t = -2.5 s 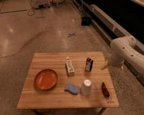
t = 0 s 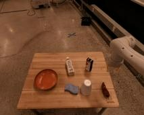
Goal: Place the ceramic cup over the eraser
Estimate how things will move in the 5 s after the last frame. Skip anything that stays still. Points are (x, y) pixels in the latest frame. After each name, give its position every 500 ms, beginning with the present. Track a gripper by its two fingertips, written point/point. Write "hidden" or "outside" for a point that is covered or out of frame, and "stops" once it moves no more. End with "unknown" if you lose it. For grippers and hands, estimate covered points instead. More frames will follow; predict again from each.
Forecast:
white ceramic cup: (86, 87) (86, 87) (86, 87) (86, 87) (86, 87) (86, 87) (86, 87) (85, 86) (84, 85) (84, 84) (83, 84)
robot's right gripper: (114, 73)/(104, 71) (112, 76)/(95, 73) (103, 80)/(87, 80) (99, 82)/(84, 84) (96, 83)/(81, 87) (94, 82)/(80, 87) (91, 83)/(81, 88) (88, 83)/(83, 85) (86, 83)/(81, 85) (86, 82)/(81, 84) (87, 81)/(81, 83)

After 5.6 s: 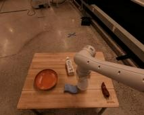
white ceramic cup: (83, 83) (88, 79) (93, 75) (98, 70) (102, 67) (102, 66) (101, 65) (100, 64) (100, 63) (99, 62) (99, 62)
robot's right gripper: (84, 79)/(83, 79) (97, 75)/(96, 75) (103, 68)/(102, 68) (106, 63)/(98, 66) (105, 62)/(98, 64) (102, 57)/(94, 61) (102, 58)/(95, 61) (103, 58)/(96, 62) (102, 56)/(96, 60) (102, 54)/(95, 58) (99, 54)/(92, 58)

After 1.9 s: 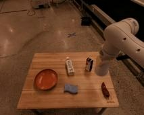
white ceramic cup: (102, 67) (102, 66) (101, 65) (101, 64) (100, 64) (99, 63) (99, 62) (98, 61) (98, 60) (97, 59) (97, 58)
robot's right gripper: (106, 63)/(98, 65) (102, 58)/(94, 61) (102, 59)/(95, 62) (103, 58)/(96, 61) (102, 58)/(95, 62) (101, 54)/(94, 58) (99, 54)/(92, 58) (98, 55)/(92, 59) (98, 55)/(92, 59) (98, 55)/(92, 59) (98, 53)/(92, 58)

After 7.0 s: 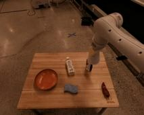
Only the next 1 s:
robot's right gripper: (97, 52)/(91, 57) (94, 54)/(89, 57) (94, 52)/(93, 52)

